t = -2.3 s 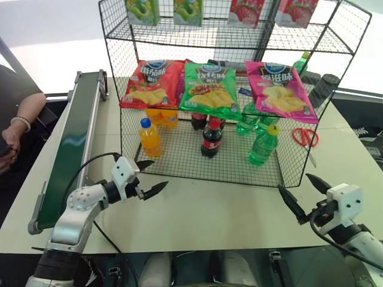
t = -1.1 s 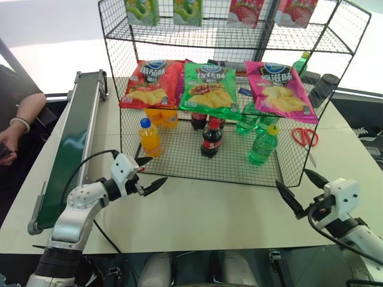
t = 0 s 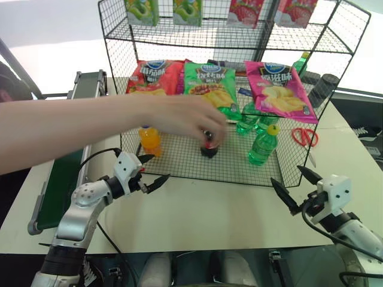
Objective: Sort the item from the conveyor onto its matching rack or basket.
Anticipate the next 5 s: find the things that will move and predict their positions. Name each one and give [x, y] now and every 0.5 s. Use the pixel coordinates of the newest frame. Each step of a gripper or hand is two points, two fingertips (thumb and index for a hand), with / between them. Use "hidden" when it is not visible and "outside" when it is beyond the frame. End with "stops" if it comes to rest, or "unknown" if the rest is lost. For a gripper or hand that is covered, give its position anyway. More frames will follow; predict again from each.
green soda bottle with yellow cap: [263, 146] [263, 146] [233, 141] [59, 65] [61, 60] [81, 69] [78, 75] [75, 83] [72, 92] [68, 102] [64, 113]
left gripper: [155, 155]/[170, 175] [155, 155]/[170, 175] [157, 155]/[172, 174] [154, 152]/[171, 169] [113, 151]/[136, 160] [71, 154]/[98, 154] [55, 156]/[84, 153] [52, 157]/[82, 153] [50, 156]/[80, 151] stops
right gripper: [271, 178]/[297, 166] [268, 178]/[294, 166] [269, 170]/[297, 159] [269, 167]/[297, 155] [239, 161]/[262, 146] [205, 165]/[225, 144] [192, 170]/[211, 147] [190, 174]/[207, 149] [189, 176]/[204, 150] stops
hand with bracelet on the left: outside outside outside [31, 145]/[39, 151] [28, 153]/[28, 162] [23, 154]/[15, 164] [17, 154]/[7, 162] [12, 158]/[2, 164] [10, 161]/[1, 166] stops
hand on the right: [214, 133]/[227, 124] [264, 131]/[277, 124] [236, 121]/[249, 113] [47, 34]/[58, 30] [47, 41]/[56, 37] outside outside outside outside outside outside

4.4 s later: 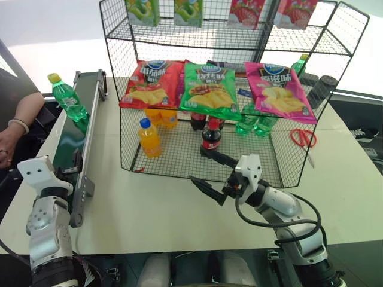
green soda bottle with yellow cap: [69, 99] [65, 111] [61, 123] [56, 136] [52, 146] [64, 138] [124, 131] [193, 156] [207, 160] [226, 155] [254, 149]
left gripper: [48, 155]/[78, 148] [47, 155]/[77, 150] [46, 155]/[76, 149] [45, 155]/[73, 148] [45, 155]/[71, 148] [59, 142]/[83, 137] [118, 135]/[141, 142] [187, 153]/[201, 175] [202, 155]/[213, 182] [197, 155]/[207, 181] [194, 156]/[205, 180]
right gripper: [189, 175]/[204, 150] [188, 176]/[203, 151] [188, 177]/[202, 151] [188, 178]/[202, 152] [188, 178]/[202, 152] [192, 175]/[207, 149] [196, 170]/[212, 145] [193, 172]/[209, 147] [194, 171]/[212, 150] [213, 162]/[233, 148] [242, 149]/[264, 145]

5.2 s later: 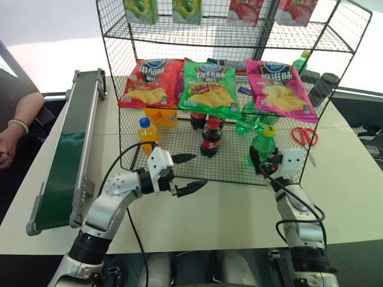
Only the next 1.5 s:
left gripper: [196, 155]/[208, 181] [198, 154]/[211, 180] [180, 157]/[194, 181] [162, 161]/[176, 181]
right gripper: [251, 145]/[272, 144] [250, 141]/[276, 141] [262, 161]/[289, 155] [275, 181]/[301, 170]

